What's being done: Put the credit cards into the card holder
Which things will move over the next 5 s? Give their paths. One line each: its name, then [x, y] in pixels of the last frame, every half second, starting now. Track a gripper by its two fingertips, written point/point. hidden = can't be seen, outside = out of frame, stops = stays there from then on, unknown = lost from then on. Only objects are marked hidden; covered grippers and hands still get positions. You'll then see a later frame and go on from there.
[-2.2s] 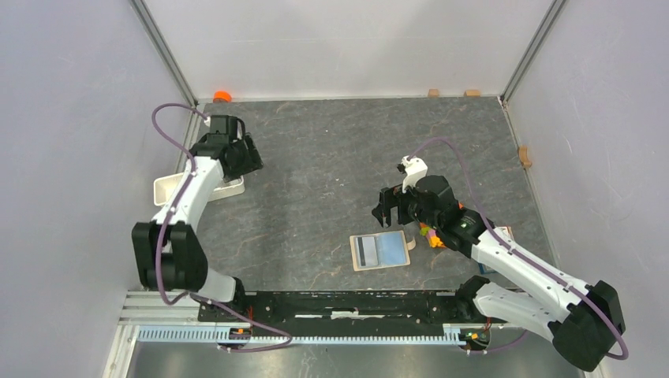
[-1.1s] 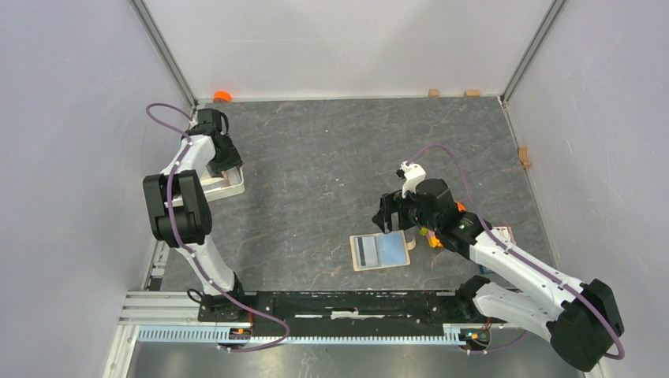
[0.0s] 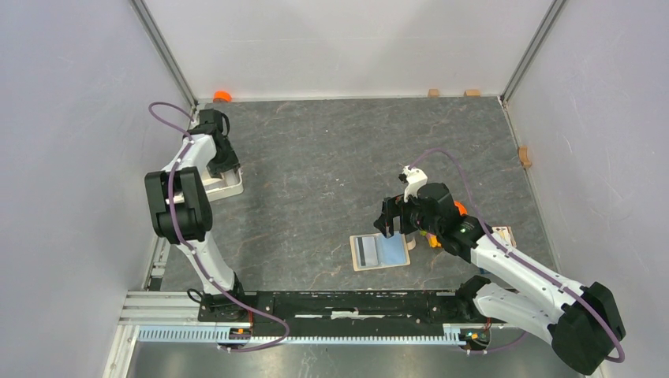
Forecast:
beige card holder: [379, 251] [379, 251] [379, 251] [379, 251] [379, 251] [378, 251] [367, 253] stops
grey credit card: [230, 176] [228, 176] [226, 177] [226, 177] [252, 191] [313, 226] [346, 247] [352, 251] stops
robot's left gripper: [221, 177]/[233, 172] [221, 173]/[230, 170] [227, 170]/[227, 170] [221, 161]/[221, 161] [255, 170]/[255, 170] [310, 221]/[310, 221] [344, 239]/[344, 239] [351, 243]/[351, 243] [353, 247]/[353, 247] stops
robot's right gripper: [375, 222]/[397, 214] [376, 222]/[398, 214] [377, 222]/[399, 214] [389, 215]/[414, 207] [400, 234]/[417, 230] [406, 246]/[412, 244] [399, 253]/[399, 253] stops

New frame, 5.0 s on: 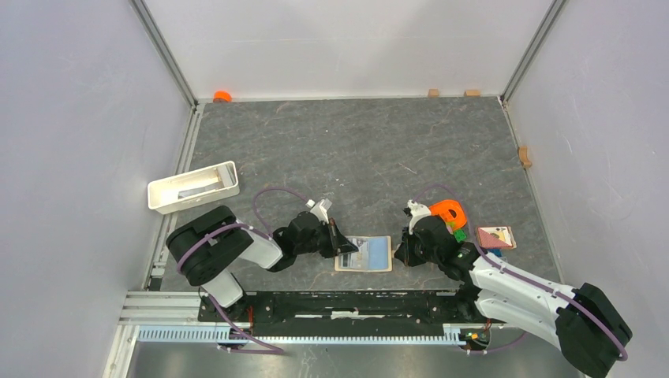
grey credit card: [355, 252] [355, 252] [358, 252] [359, 252] [362, 253] [363, 254] [361, 254] [364, 254] stops
robot's right gripper: [396, 254]/[396, 254] [395, 254]/[395, 254] [395, 254]/[395, 254] [396, 254]/[396, 254] [395, 254]/[395, 254] [395, 254]/[395, 254] [397, 254]/[397, 254] [396, 255]/[396, 255] [396, 253]/[396, 253] [395, 246]/[406, 244] [389, 261]/[399, 259]

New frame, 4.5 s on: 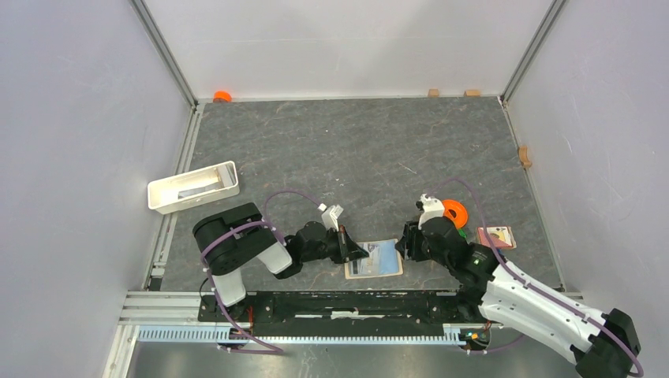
grey credit card: [368, 257] [367, 257] [366, 256] [366, 256] [367, 256] [370, 256] [371, 256] [372, 256] [376, 256] [380, 256] [383, 256]
robot's left gripper: [368, 253]/[368, 253] [367, 253]/[367, 253] [365, 252]/[365, 252] [365, 251]/[365, 251] [366, 252]/[366, 252] [369, 251]/[369, 251] [359, 249]/[368, 248] [363, 256]/[372, 255] [370, 257]/[377, 257] [374, 258]/[381, 258] [377, 256]/[385, 257]
robot's right gripper: [396, 245]/[407, 243] [389, 261]/[400, 259] [392, 263]/[392, 263] [392, 263]/[392, 263] [392, 263]/[392, 263] [393, 263]/[393, 263] [394, 263]/[394, 263] stops

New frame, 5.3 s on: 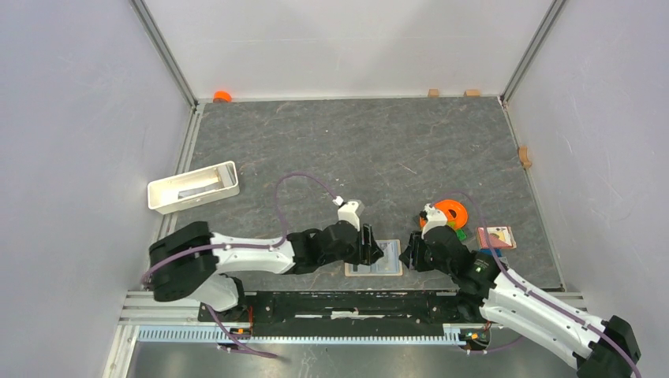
beige card holder: [373, 258] [373, 258] [374, 257] [376, 254] [370, 256] [367, 260] [367, 260] [368, 260] [368, 259] [365, 258] [376, 203]
robot's left gripper: [368, 250]/[382, 253] [329, 256]/[348, 256] [343, 259]/[356, 258] [346, 254]/[360, 254] [300, 242]/[322, 237] [303, 246]/[326, 242] [334, 244]/[358, 245] [340, 256]/[357, 259] [341, 258]/[354, 260] [340, 255]/[357, 257] [312, 224]/[333, 221]
robot's right gripper: [400, 257]/[406, 256] [401, 253]/[413, 251] [401, 248]/[401, 248] [380, 239]/[380, 239] [351, 260]/[351, 260] [342, 245]/[360, 232] [385, 248]/[402, 242] [381, 263]/[393, 258] [376, 265]/[383, 264] [373, 264]/[373, 264] [387, 212]/[387, 212]

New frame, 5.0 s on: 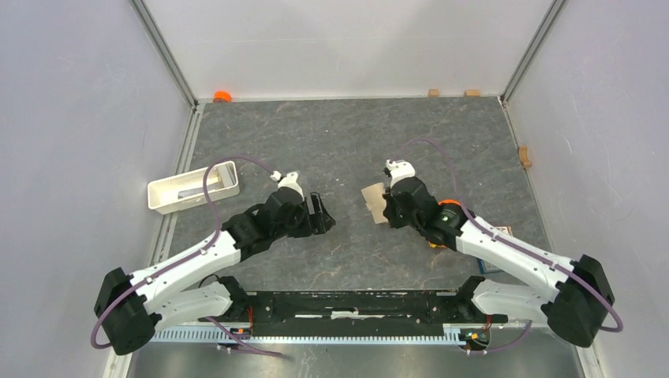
beige card holder: [376, 203] hidden hidden [364, 243] stops
robot's left gripper: [312, 224]/[333, 221] [305, 237]/[326, 234] [300, 241]/[320, 237] [320, 248]/[342, 248] [328, 237]/[351, 236] [335, 231]/[356, 232] [339, 230]/[356, 232] [343, 229]/[357, 233] stops
robot's right gripper: [387, 212]/[387, 212] [385, 237]/[388, 235] [351, 246]/[370, 232] [384, 232]/[398, 225] [380, 224]/[389, 219] [377, 227]/[383, 224] [378, 223]/[381, 221] [379, 222]/[379, 222] [374, 227]/[374, 227] [367, 237]/[367, 237] [365, 236]/[365, 236]

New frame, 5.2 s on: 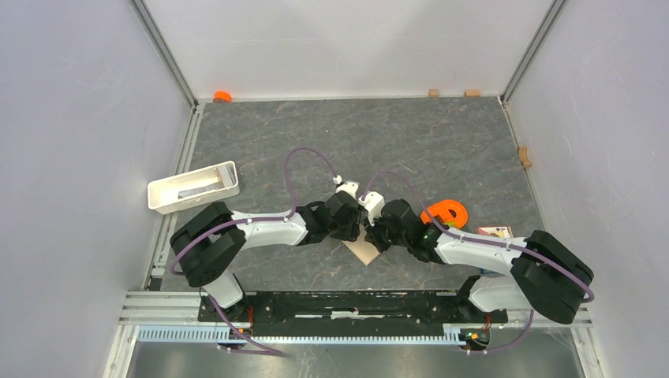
robot's left gripper: [348, 230]/[358, 233] [348, 230]/[358, 233] [348, 231]/[359, 233] [341, 230]/[358, 235] [330, 230]/[349, 230] [338, 239]/[354, 236] [345, 237]/[357, 235] stops

